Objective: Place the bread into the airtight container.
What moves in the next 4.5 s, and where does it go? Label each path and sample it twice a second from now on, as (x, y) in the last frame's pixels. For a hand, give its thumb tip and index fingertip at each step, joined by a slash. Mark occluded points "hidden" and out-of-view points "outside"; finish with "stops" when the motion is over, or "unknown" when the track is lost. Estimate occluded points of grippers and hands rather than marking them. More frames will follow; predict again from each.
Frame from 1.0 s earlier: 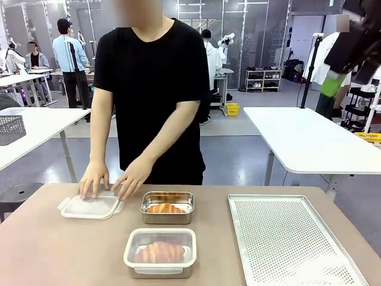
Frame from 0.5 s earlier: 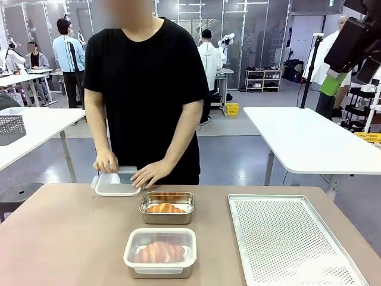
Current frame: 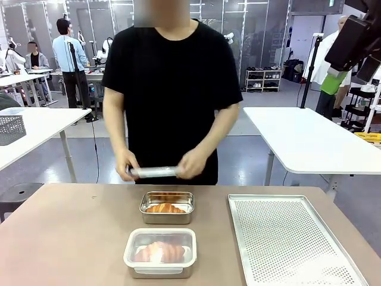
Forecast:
clear plastic lid with white rim: (155, 172) (161, 187) (167, 202) stops
human hand on the left: (138, 172)/(133, 179) (142, 187)/(135, 194) (146, 201)/(137, 209) (150, 202)/(140, 212) (168, 209)/(157, 218) (163, 206)/(155, 217) (157, 203)/(154, 217) (150, 189)/(148, 198) (142, 175)/(143, 180) (133, 179)/(130, 183)
human hand on the right: (177, 170)/(177, 176) (183, 188)/(183, 196) (188, 206)/(189, 216) (183, 205)/(186, 216) (159, 201)/(168, 215) (168, 206)/(172, 216) (178, 212)/(176, 216) (201, 192)/(200, 196) (224, 172)/(223, 176) (221, 172)/(223, 177)

